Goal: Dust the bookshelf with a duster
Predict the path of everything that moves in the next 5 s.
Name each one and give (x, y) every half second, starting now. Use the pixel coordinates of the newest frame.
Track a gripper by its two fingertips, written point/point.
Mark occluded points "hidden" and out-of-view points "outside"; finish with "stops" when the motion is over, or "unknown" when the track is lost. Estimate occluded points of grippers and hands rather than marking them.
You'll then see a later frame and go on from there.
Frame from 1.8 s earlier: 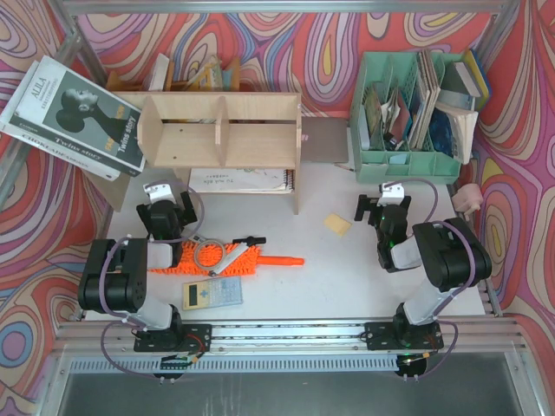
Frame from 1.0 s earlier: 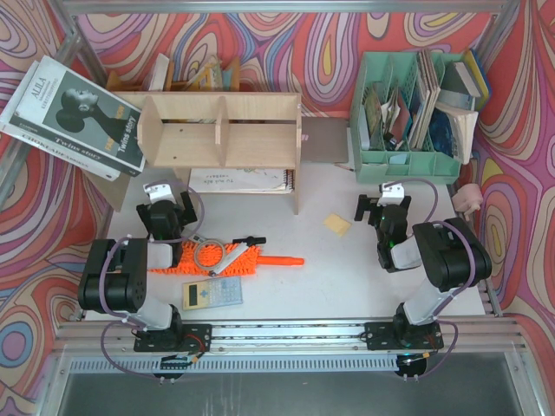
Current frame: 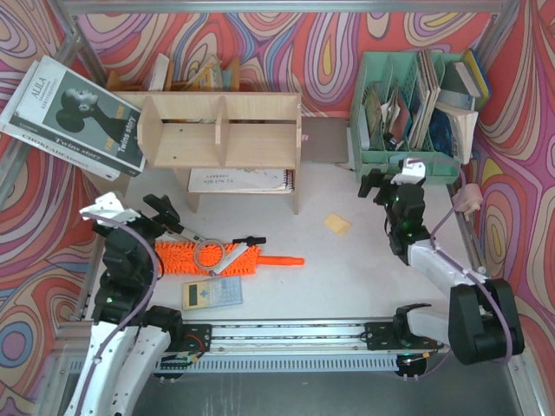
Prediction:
tape ring: (209, 255) (209, 255) (209, 255) (209, 255) (209, 255) (209, 255) (209, 253) (211, 255) (220, 245) (259, 245) (291, 247)
robot's left gripper: (133, 211)/(164, 196) (122, 236)/(146, 211) (126, 264)/(155, 241) (131, 257)/(163, 237) stops
robot's right gripper: (364, 176)/(393, 180) (344, 185)/(367, 193) (296, 213)/(320, 209) (241, 246)/(261, 236) (218, 254)/(234, 246) (218, 252)/(230, 246) (221, 251)/(228, 248) (223, 249)/(226, 248) (233, 239)/(236, 238) (275, 239)/(278, 239) (317, 244)/(321, 244)

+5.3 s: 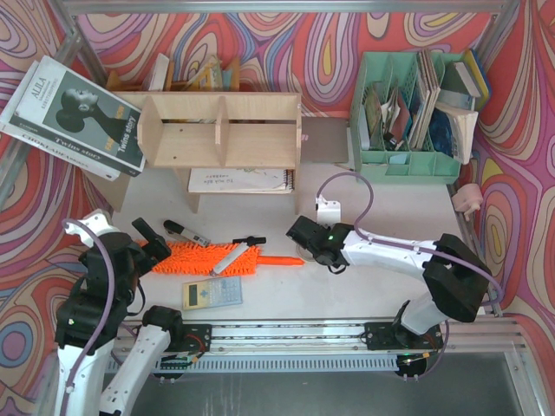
tape ring: (311, 248) (316, 255) (320, 261) stops
white utility knife: (232, 257) (232, 257) (232, 257) (232, 257) (232, 257) (232, 257) (232, 256) (237, 254) hidden hidden (248, 245)
robot's right gripper: (325, 249)/(329, 249) (329, 254)/(338, 255) (313, 247)/(328, 247) (253, 249)/(271, 247) (228, 256)/(245, 254) (224, 259)/(241, 256) (223, 256)/(239, 254) (230, 253)/(239, 252) (241, 249)/(248, 248) (235, 249)/(250, 246) (231, 244)/(245, 241)

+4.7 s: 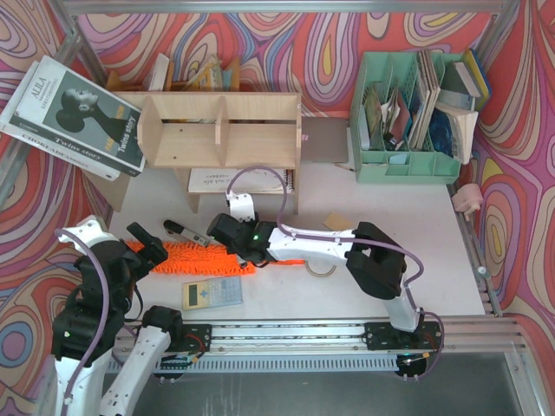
white utility knife: (248, 245) (248, 245) (248, 245) hidden hidden hidden (349, 264) (349, 268) stops
robot's left gripper: (126, 258)/(157, 239) (126, 258)/(157, 239) (126, 258)/(157, 239) (127, 258)/(158, 238) (127, 258)/(158, 238) (127, 257)/(158, 238) (128, 256)/(159, 237) (129, 255)/(160, 236) (130, 254)/(162, 234) (141, 261)/(169, 238) (142, 263)/(169, 240)
robot's right gripper: (234, 242)/(248, 239) (231, 247)/(244, 243) (234, 247)/(242, 244) (241, 244)/(249, 242) (277, 247)/(285, 246) (327, 253)/(335, 255) (347, 264)/(355, 266) (341, 261)/(359, 268) (317, 242)/(344, 240) (271, 273)/(290, 251) (258, 269)/(268, 252)

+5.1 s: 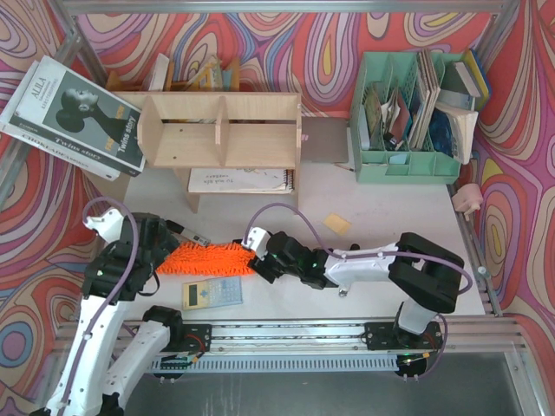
orange duster: (206, 258) (205, 259) (203, 252) (202, 249) (199, 250) (195, 252) (186, 247) (172, 251) (163, 254) stops
robot's left gripper: (142, 266)/(168, 241) (138, 268)/(163, 242) (142, 270)/(164, 242) (143, 269)/(163, 240) (175, 263)/(190, 236) (193, 256)/(200, 243) (190, 245)/(190, 245) (177, 250)/(178, 248) (169, 255)/(171, 251) (168, 255)/(170, 250) (164, 254)/(165, 249)
robot's right gripper: (257, 268)/(265, 253) (257, 269)/(263, 258) (256, 267)/(260, 259) (252, 262)/(255, 255) (244, 263)/(247, 256) (239, 268)/(243, 260) (236, 271)/(239, 264) (234, 281)/(241, 264) (238, 289)/(245, 270) (238, 293)/(243, 277) (238, 288)/(241, 280)

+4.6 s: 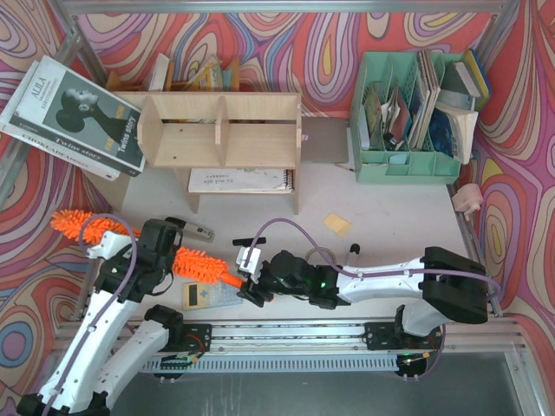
orange duster: (159, 253) (161, 251) (163, 249) (168, 246) (182, 242) (169, 252) (161, 251) (153, 255) (142, 261) (132, 263) (133, 270)
robot's left gripper: (168, 254)/(169, 249) (163, 255)/(164, 250) (156, 264)/(161, 247) (93, 278)/(103, 242) (57, 297)/(74, 261) (118, 283)/(140, 252) (138, 280)/(156, 251) (134, 278)/(147, 248) (156, 268)/(163, 252) (156, 265)/(157, 260) (162, 271)/(163, 266)
robot's right gripper: (238, 293)/(242, 278) (238, 288)/(240, 280) (239, 287)/(242, 279) (247, 283)/(250, 275) (256, 282)/(260, 274) (240, 292)/(244, 284) (238, 292)/(242, 284) (234, 298)/(238, 290) (230, 302)/(233, 293) (226, 303)/(229, 294) (209, 296)/(216, 283)

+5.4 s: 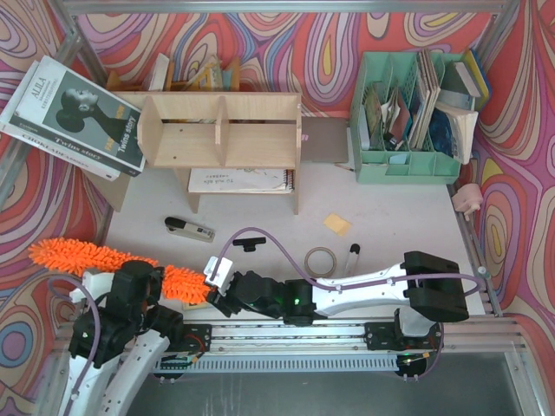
orange duster: (135, 274) (124, 271) (127, 270) (131, 249) (135, 228) (133, 192) (124, 181) (135, 185) (118, 165) (134, 178) (143, 190)
robot's left gripper: (161, 272)/(162, 267) (157, 271)/(157, 265) (152, 278)/(153, 263) (78, 304)/(81, 272) (71, 303)/(87, 272) (85, 286)/(107, 259) (97, 276)/(121, 252) stops
robot's right gripper: (206, 297)/(214, 283) (205, 298)/(209, 289) (207, 299)/(210, 290) (229, 294)/(233, 285) (231, 284)/(235, 276) (213, 222)/(218, 214) (210, 200)/(212, 191) (212, 190)/(214, 181) (207, 178)/(209, 168) (210, 176)/(211, 167) (214, 188)/(215, 178)

